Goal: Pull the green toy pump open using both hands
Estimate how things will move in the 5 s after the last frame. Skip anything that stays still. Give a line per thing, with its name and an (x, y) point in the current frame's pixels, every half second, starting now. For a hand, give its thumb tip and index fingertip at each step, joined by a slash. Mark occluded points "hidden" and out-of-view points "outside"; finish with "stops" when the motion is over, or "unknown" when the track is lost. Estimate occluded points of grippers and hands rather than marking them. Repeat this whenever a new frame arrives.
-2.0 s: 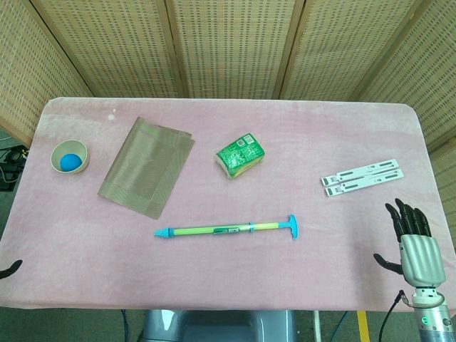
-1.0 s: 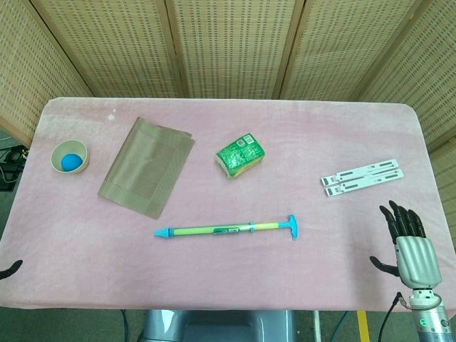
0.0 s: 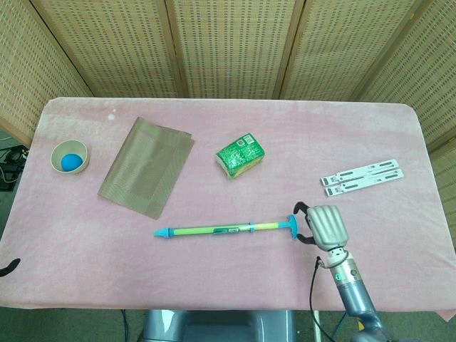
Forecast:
green and blue toy pump: (227, 229) (227, 229) (227, 229) (227, 229) (229, 225) (229, 214) (231, 203) (232, 192) stops
left robot hand: (19, 259)/(0, 211) (22, 259)/(0, 210) (25, 260)/(2, 211) (27, 261)/(4, 211) (28, 261)/(7, 211) (34, 251)/(13, 201) (54, 224)/(38, 182) (90, 195)/(85, 177) (128, 193)/(130, 167) (147, 202)/(150, 176) (159, 201)/(163, 177)
right robot hand: (297, 235)/(295, 213) (275, 237)/(274, 221) (277, 234)/(275, 220) (279, 233)/(278, 221) (282, 228)/(282, 220) (285, 216)/(285, 209) (287, 206)/(288, 198) (288, 198)/(289, 190) stops

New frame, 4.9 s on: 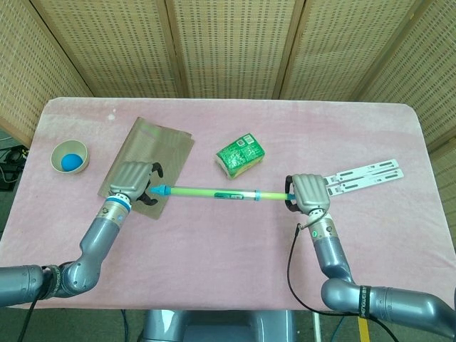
green and blue toy pump: (229, 194) (233, 192) (232, 193) (231, 195) (223, 200) (214, 205) (213, 207) (215, 208) (228, 216) (231, 231) (232, 234)
left robot hand: (157, 201)/(161, 177) (166, 203)/(170, 180) (168, 195)/(172, 180) (164, 196)/(167, 184) (141, 204)/(144, 191) (117, 213)/(119, 200) (109, 217)/(111, 205) (110, 218)/(112, 206) (100, 230)/(110, 198) (96, 233)/(105, 186) (70, 235)/(68, 181)
right robot hand: (286, 200)/(287, 193) (290, 201)/(291, 193) (289, 202)/(290, 195) (293, 204)/(294, 196) (300, 205)/(301, 198) (307, 208)/(308, 200) (314, 207)/(314, 200) (318, 208)/(318, 200) (325, 215)/(326, 202) (333, 227)/(333, 187) (344, 238)/(345, 189)

